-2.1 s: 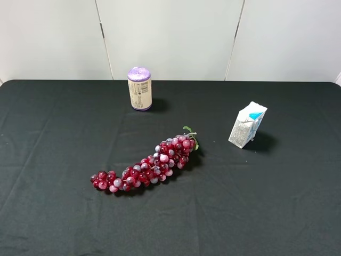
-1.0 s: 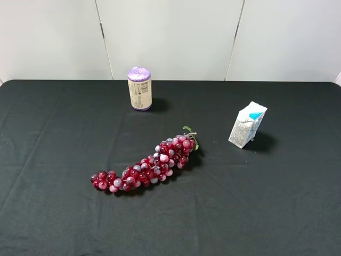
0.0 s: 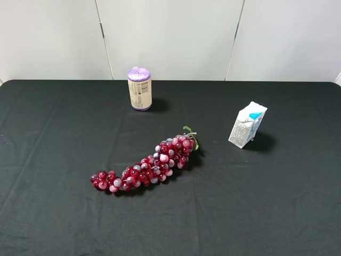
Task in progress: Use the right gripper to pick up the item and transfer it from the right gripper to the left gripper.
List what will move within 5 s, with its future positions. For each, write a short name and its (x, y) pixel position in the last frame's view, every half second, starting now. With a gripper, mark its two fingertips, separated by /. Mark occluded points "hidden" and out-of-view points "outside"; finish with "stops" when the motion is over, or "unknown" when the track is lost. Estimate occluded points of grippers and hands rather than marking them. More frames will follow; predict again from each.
right gripper: outside outside (303, 71)/(340, 68) (262, 79)/(313, 80) (237, 88)/(284, 99) (229, 101)/(272, 116) (222, 114)/(262, 129) (228, 111)/(268, 127) (231, 113)/(270, 129) (228, 119)/(267, 134) (232, 119)/(263, 132)

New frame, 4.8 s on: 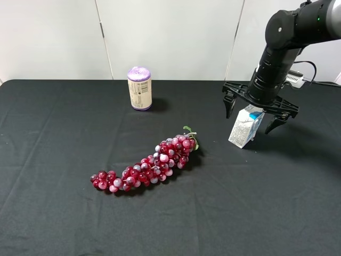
white and blue milk carton: (248, 125) (247, 126) (254, 121) (259, 108) (263, 96) (245, 95) (220, 101) (202, 107) (193, 95) (192, 88) (189, 86)
right gripper: (228, 118)/(266, 133) (241, 122)/(256, 130) (246, 115)/(263, 124) (250, 105)/(272, 107) (252, 96)/(278, 92) (238, 95)/(253, 87) (214, 102)/(223, 89) (200, 113)/(203, 95) (193, 102)/(193, 82) (193, 97)/(190, 72) (190, 96)/(186, 70)

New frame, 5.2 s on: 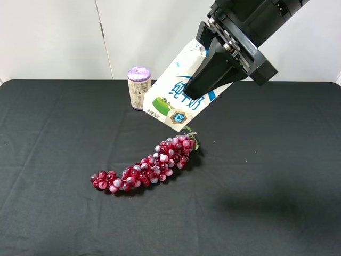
white and blue milk carton: (187, 85) (187, 85) (187, 85) (186, 85) (184, 83) (179, 79) (177, 78) (178, 79) (180, 82) (183, 86) (183, 86)
left gripper: outside (23, 145)/(9, 109) (83, 144)/(54, 103) (131, 134)/(105, 91) (174, 124)/(147, 76) (187, 131)/(158, 62) (180, 133)/(155, 63) (177, 120)/(158, 77) (176, 116)/(159, 86) stops
right gripper: (189, 95)/(184, 69) (189, 95)/(184, 69) (188, 95)/(184, 69) (188, 95)/(183, 69) (186, 94)/(181, 67) (182, 92)/(177, 64) (181, 91)/(176, 63) (181, 92)/(176, 63) (178, 92)/(171, 57) (172, 92)/(163, 49) (195, 89)/(184, 42)

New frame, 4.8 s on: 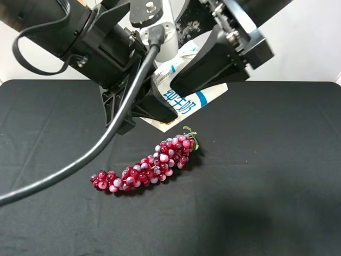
white and blue milk carton: (183, 86) (183, 86) (183, 86) (183, 86) (183, 86) (183, 86) (179, 85) (165, 79) (147, 73) (107, 66) (66, 56)
left gripper: (174, 118)/(158, 88) (174, 118)/(158, 88) (174, 118)/(158, 88) (174, 118)/(158, 88) (174, 118)/(158, 88) (174, 118)/(158, 88) (172, 116)/(155, 87) (161, 108)/(144, 84) (147, 100)/(129, 81) (113, 90)/(89, 76) (76, 79)/(50, 67)
right gripper: (175, 92)/(163, 49) (216, 86)/(207, 35) (262, 70)/(268, 18) outside outside outside outside outside outside outside outside

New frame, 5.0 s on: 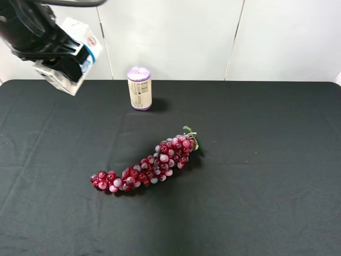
white and blue milk carton: (68, 57) (38, 54) (32, 63) (48, 83) (56, 101) (60, 108) (62, 116) (62, 119) stops
left gripper: (78, 79)/(52, 68) (50, 75)/(24, 64) (44, 80)/(20, 71) (58, 98)/(38, 90) (64, 114)/(46, 108) (67, 120)/(49, 114) (69, 127)/(52, 122) (76, 127)/(48, 122) (78, 120)/(41, 115) (57, 98)/(11, 93) outside

